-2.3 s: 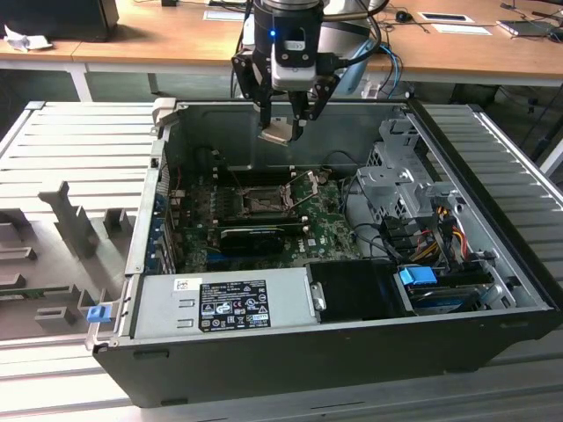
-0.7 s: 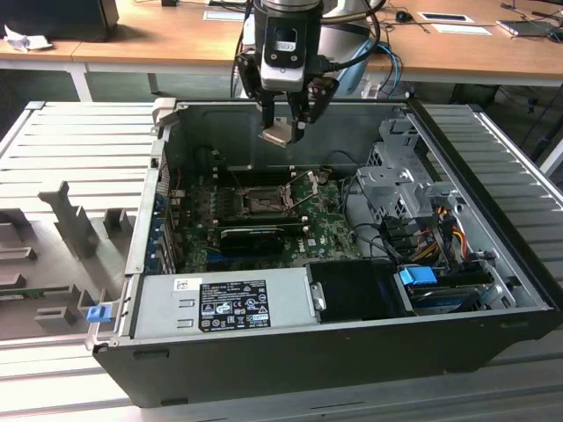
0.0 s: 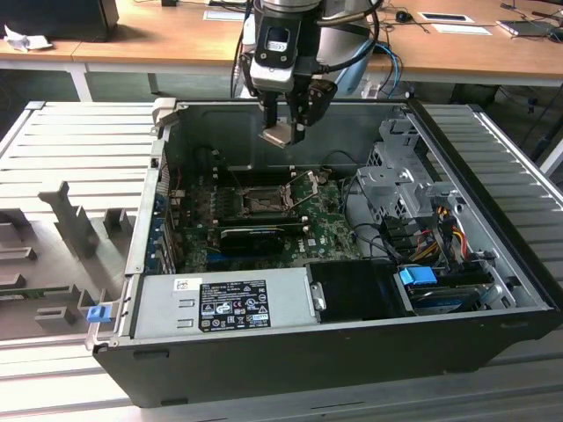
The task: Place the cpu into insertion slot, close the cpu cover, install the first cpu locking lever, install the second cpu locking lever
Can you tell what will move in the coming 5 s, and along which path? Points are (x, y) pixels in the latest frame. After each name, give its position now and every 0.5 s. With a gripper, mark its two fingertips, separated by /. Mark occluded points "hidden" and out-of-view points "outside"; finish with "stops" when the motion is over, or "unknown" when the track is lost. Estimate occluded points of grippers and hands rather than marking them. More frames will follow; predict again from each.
silver cpu chip: (280, 134) (280, 135) (280, 138) (281, 139) (281, 141) (281, 143) (281, 144) (281, 145) (282, 147) (282, 148) (278, 151)
gripper: (298, 149)/(274, 137) (298, 151)/(275, 137) (298, 154)/(275, 140) (298, 155)/(276, 141) (298, 157)/(278, 142) (297, 160)/(280, 143) (297, 162)/(282, 145) (296, 164)/(284, 146) (295, 166)/(285, 147) (294, 167)/(287, 149) (290, 171)/(284, 152)

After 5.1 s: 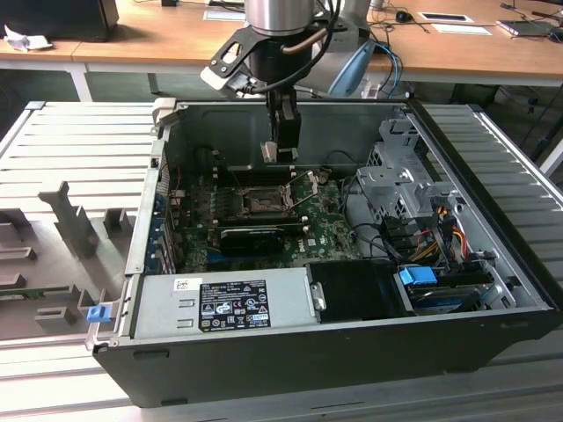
silver cpu chip: (277, 151) (273, 153) (272, 156) (271, 158) (271, 160) (271, 163) (271, 165) stops
gripper: (287, 171)/(281, 152) (282, 173)/(277, 154) (281, 176)/(276, 157) (281, 179)/(276, 159) (280, 181)/(276, 162) (280, 183)/(275, 164) (280, 185)/(275, 165) stops

